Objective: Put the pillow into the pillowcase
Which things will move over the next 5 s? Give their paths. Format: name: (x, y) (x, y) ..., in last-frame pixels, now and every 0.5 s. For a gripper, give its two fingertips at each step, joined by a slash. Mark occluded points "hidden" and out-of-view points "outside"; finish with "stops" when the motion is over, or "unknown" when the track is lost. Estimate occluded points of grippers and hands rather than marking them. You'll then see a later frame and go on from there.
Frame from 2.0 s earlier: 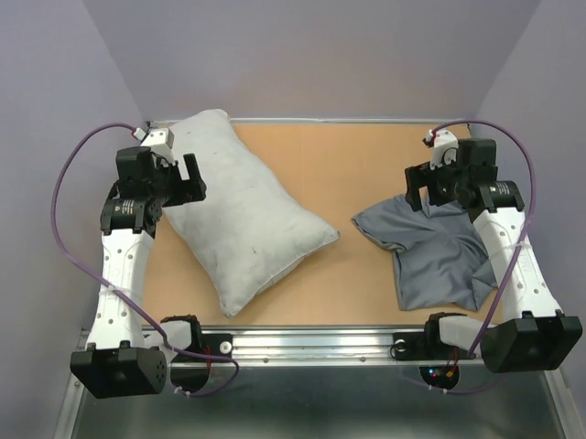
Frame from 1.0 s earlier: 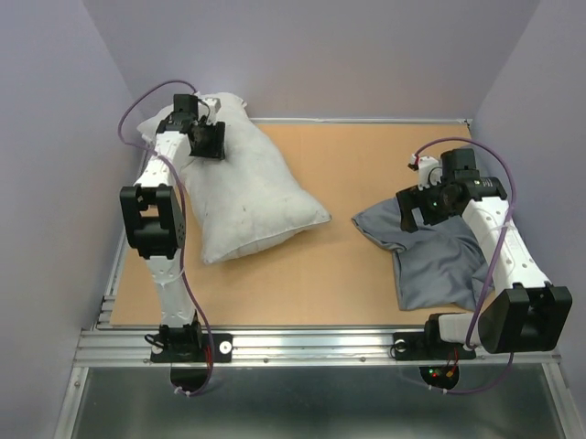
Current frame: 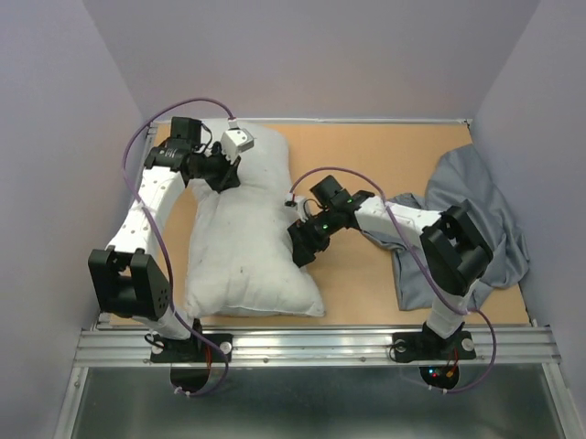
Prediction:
white pillow: (245, 224) (266, 181) (264, 191) (232, 197) (207, 207) (203, 212) (203, 212) (203, 212) (203, 212) (205, 214) (236, 232)
grey pillowcase: (451, 234) (451, 234) (451, 234) (451, 234) (451, 234) (441, 228) (425, 219) stops
robot's left gripper: (240, 183)/(240, 183) (241, 142)/(252, 153) (282, 129)/(296, 156) (315, 169)/(318, 184) (248, 207)/(248, 207) (252, 209)/(252, 209) (254, 208)/(254, 208) (254, 208)/(254, 208) (254, 208)/(254, 208) (255, 209)/(255, 209) (284, 237)/(284, 237)
robot's right gripper: (293, 266)/(302, 256) (258, 243)/(270, 231) (360, 174)/(385, 167) (390, 205)/(416, 201) (386, 232)/(408, 224) (374, 197)/(374, 197) (352, 187)/(366, 184) (340, 208)/(349, 206) (346, 211)/(346, 211) (367, 215)/(367, 215) (386, 213)/(386, 213)

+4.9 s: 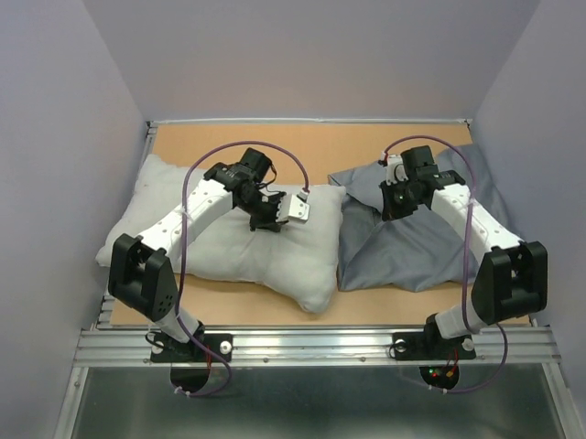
white pillow: (231, 230) (250, 238) (260, 212) (266, 197) (267, 198) (266, 192) (268, 190) (268, 198) (268, 203) (279, 215) (279, 237)
grey pillowcase: (426, 220) (431, 220) (433, 217) (434, 215) (434, 215) (433, 211) (434, 207) (432, 212) (431, 216) (426, 217) (424, 250)
robot's left gripper: (279, 230)/(279, 230) (298, 243)/(298, 243) (327, 202)/(327, 202) (322, 183)/(324, 192) (329, 190)/(325, 224) (353, 216)/(353, 220) (353, 197)/(353, 199) (335, 212)/(337, 223) (318, 171)/(328, 201) (329, 206)/(329, 206) (329, 245)/(329, 245)
robot's right gripper: (383, 218)/(383, 218) (381, 210)/(381, 210) (384, 221)/(384, 221) (386, 222)/(386, 222) (378, 225)/(378, 225) (379, 223)/(379, 223) (372, 191)/(372, 191) (372, 196)/(372, 196) (360, 210)/(360, 210) (340, 199)/(340, 199) (376, 151)/(393, 150)

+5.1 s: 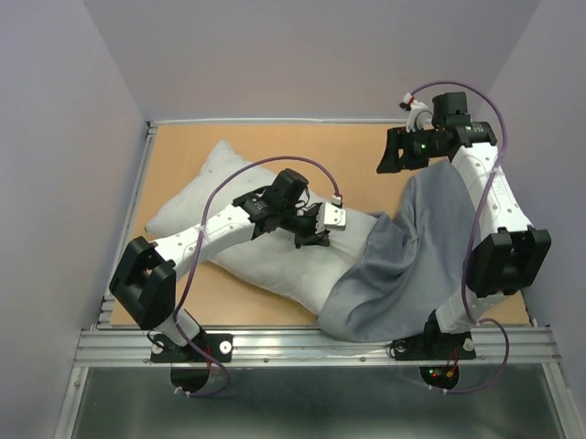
white pillow: (279, 242) (279, 242) (279, 242) (281, 234) (282, 225) (267, 209) (262, 207) (262, 208) (272, 202) stops
grey pillowcase: (424, 259) (424, 259) (424, 259) (424, 248) (424, 238) (417, 227) (417, 226) (417, 226) (414, 192) (413, 187) (412, 183)
robot's left gripper: (329, 243)/(329, 243) (329, 242)/(329, 242) (329, 243)/(329, 243) (330, 243)/(330, 243) (336, 221)/(336, 221) (310, 180)/(316, 193) (281, 198)/(287, 229) (281, 216)/(286, 241) (302, 216)/(302, 216) (302, 190)/(314, 206) (292, 221)/(302, 250)
robot's right gripper: (378, 170)/(395, 167) (380, 216)/(393, 215) (380, 215)/(381, 215) (376, 212)/(376, 212) (315, 167)/(315, 167) (327, 145)/(346, 146) (376, 221)/(396, 214) (405, 233)/(423, 230) (391, 174)/(405, 171) (399, 169)/(418, 164) (361, 236)/(379, 233)

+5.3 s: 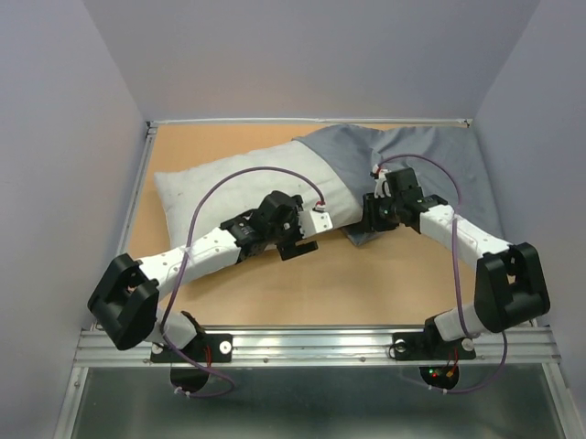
white pillow: (269, 198) (270, 195) (268, 193) (267, 195) (269, 192) (291, 180) (295, 193) (298, 199) (298, 199) (298, 217) (301, 234)
grey pillowcase: (412, 180) (413, 179) (414, 179) (413, 180) (413, 178) (417, 173) (417, 180) (417, 185) (417, 186) (417, 196) (418, 205)
robot's left gripper: (290, 215)/(300, 245) (306, 192)/(316, 220) (308, 154)/(320, 167) (269, 216)/(279, 246) (282, 226)/(283, 229) (316, 184)/(316, 184) (315, 211)/(315, 211) (298, 195)/(311, 225) (261, 174)/(283, 194) (250, 148)/(271, 165) (285, 196)/(286, 197)
robot's right gripper: (360, 228)/(368, 227) (349, 220)/(349, 220) (327, 198)/(327, 198) (334, 213)/(334, 213) (330, 219)/(330, 219) (317, 173)/(317, 173) (327, 221)/(332, 221) (348, 109)/(367, 105) (327, 141)/(341, 137) (333, 152)/(333, 152) (336, 162)/(336, 162)

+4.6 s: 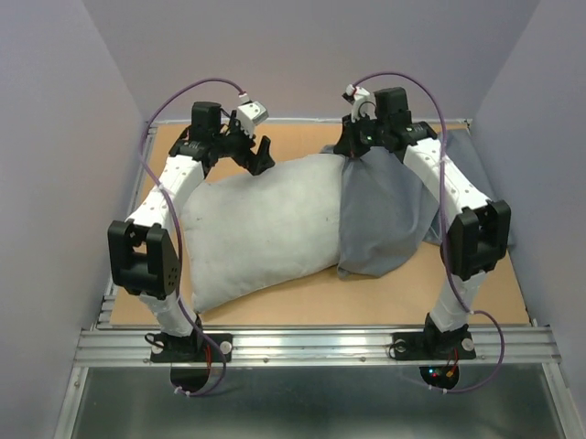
white pillow: (299, 221) (301, 237) (303, 249) (303, 249) (303, 249) (303, 249) (305, 246) (294, 203) (296, 195) (299, 210) (286, 217)
grey pillowcase: (418, 198) (418, 206) (418, 212) (418, 212) (418, 212) (418, 212) (411, 206) (383, 185) (374, 179) (373, 184) (361, 185)
robot's left gripper: (257, 146)/(275, 164) (288, 200)/(288, 200) (298, 205)/(298, 205) (298, 206)/(298, 206) (298, 205)/(298, 205) (299, 205)/(299, 205) (305, 200)/(305, 200) (303, 164)/(303, 164) (297, 166)/(297, 166) (314, 169)/(314, 169) (240, 172)/(258, 172)
robot's right gripper: (334, 150)/(334, 150) (338, 165)/(339, 163) (339, 154)/(355, 143) (333, 169)/(339, 165) (331, 171)/(337, 167) (336, 175)/(342, 171) (320, 159)/(320, 159) (280, 148)/(280, 148) (274, 147)/(274, 147) (282, 133)/(282, 133) (269, 163)/(269, 163)

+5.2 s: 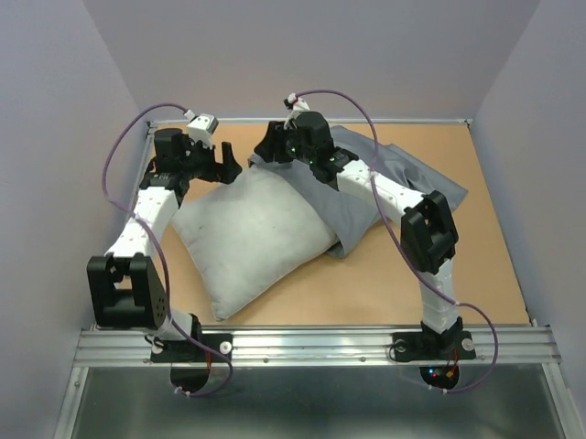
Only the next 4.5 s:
white pillow: (279, 217) (280, 218) (280, 216) (285, 210) (291, 202) (293, 196) (295, 178) (300, 172) (307, 199) (308, 189)
grey pillowcase: (355, 184) (355, 184) (356, 183) (358, 176) (360, 168) (361, 163) (366, 148) (364, 137) (351, 150) (359, 162)
robot's left gripper: (217, 162)/(242, 169) (268, 232)/(277, 265) (283, 254)/(292, 281) (299, 250)/(299, 250) (308, 230)/(308, 230) (307, 222)/(307, 222) (303, 212)/(303, 212) (295, 137)/(295, 137) (315, 199)/(315, 199) (310, 186)/(319, 191)
robot's right gripper: (256, 147)/(270, 145) (323, 154)/(348, 148) (348, 241)/(371, 238) (353, 258)/(370, 257) (346, 240)/(363, 241) (333, 215)/(352, 216) (341, 226)/(345, 226) (288, 129)/(288, 129) (313, 222)/(313, 222) (332, 233)/(332, 233)

